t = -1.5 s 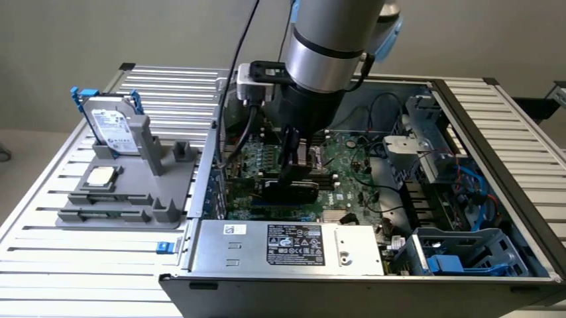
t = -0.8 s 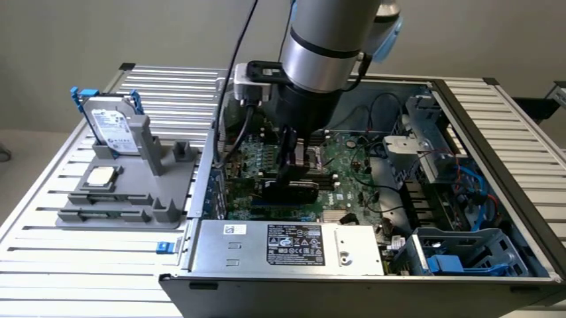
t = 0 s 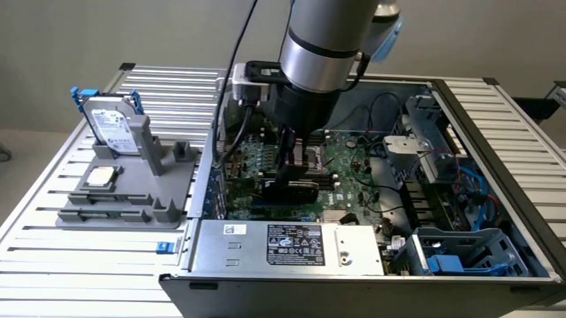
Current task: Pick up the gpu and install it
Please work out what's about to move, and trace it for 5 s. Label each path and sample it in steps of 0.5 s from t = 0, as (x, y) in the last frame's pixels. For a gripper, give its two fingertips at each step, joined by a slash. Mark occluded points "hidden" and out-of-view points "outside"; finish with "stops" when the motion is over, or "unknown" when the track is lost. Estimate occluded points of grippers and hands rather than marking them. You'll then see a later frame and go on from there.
gripper: (280, 163)/(281, 181) (279, 162)/(280, 181) (278, 162)/(279, 179) (278, 168)/(278, 172) (278, 170)/(278, 170) (278, 173)/(278, 174) (277, 176)/(277, 177) (276, 176)/(276, 176) (273, 175)/(273, 175) stops

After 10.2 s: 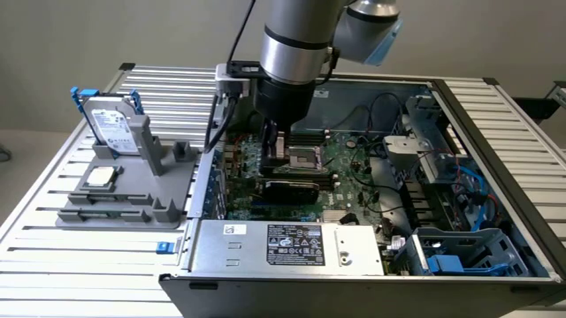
gripper: (265, 171)/(265, 171) (267, 171)/(267, 171) (261, 171)/(261, 171) (253, 172)/(253, 172) (248, 173)/(248, 173) (245, 174)/(245, 174) (244, 175)/(244, 175) (243, 176)/(243, 176) (243, 177)/(243, 177) (243, 176)/(243, 177) (242, 172)/(242, 172)

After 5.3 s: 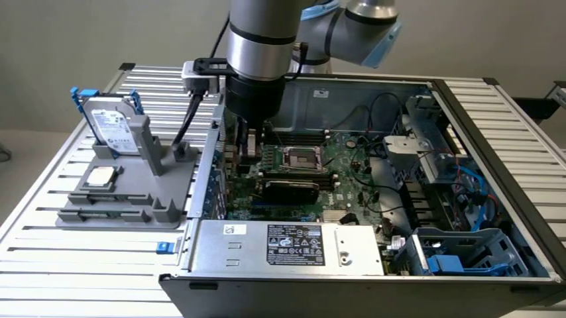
gripper: (242, 169)/(242, 170) (247, 169)/(247, 169) (252, 169)/(252, 170) (257, 164)/(259, 176) (265, 160)/(269, 179) (269, 160)/(274, 182) (270, 163)/(274, 185) (271, 166)/(274, 188) stops

